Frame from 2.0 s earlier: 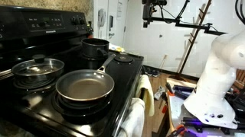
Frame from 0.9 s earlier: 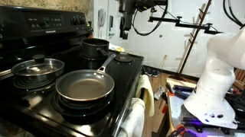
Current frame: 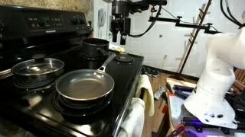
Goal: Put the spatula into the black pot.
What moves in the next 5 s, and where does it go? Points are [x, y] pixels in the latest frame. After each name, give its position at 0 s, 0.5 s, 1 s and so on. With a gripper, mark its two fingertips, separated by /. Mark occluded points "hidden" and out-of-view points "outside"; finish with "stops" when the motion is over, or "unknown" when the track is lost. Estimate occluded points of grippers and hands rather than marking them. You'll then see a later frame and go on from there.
black two-finger gripper: [114, 42]/[123, 44] [101, 58]/[116, 61] [86, 73]/[107, 76] [86, 79]/[109, 83] [88, 95]/[117, 105] outside outside outside outside outside outside

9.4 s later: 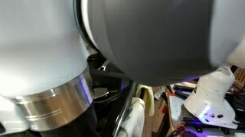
wooden slotted spatula: hidden hidden hidden hidden hidden hidden hidden hidden [127, 135] [130, 129] [140, 120]
black two-finger gripper: outside outside outside outside outside outside outside outside outside [130, 129]/[134, 133] [160, 108]/[163, 113]

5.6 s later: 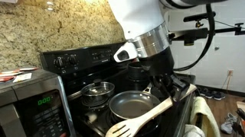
wooden slotted spatula: [147, 115] [156, 86] [166, 66] [164, 65] [155, 63] [161, 59] [162, 56] [161, 50] [159, 50] stops
black two-finger gripper: [172, 100]/[175, 105] [175, 79]/[177, 83] [181, 61]/[183, 64] [179, 61]/[180, 64] [167, 60]/[167, 63] [170, 56]/[170, 59] [171, 54]/[171, 57] [168, 48]/[167, 51] [166, 49]/[164, 51] stops

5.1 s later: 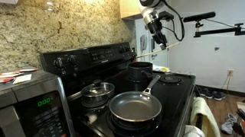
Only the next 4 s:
wooden slotted spatula: [157, 51] [155, 56] [152, 60] [150, 63] [149, 65] stops
black two-finger gripper: [165, 48]/[163, 50] [164, 52]/[162, 54] [160, 57]/[158, 59] [157, 60]/[155, 62] [157, 61]/[152, 63] [156, 61]/[149, 63] [155, 60]/[146, 60] [149, 53]/[140, 52] [144, 48]/[136, 46]

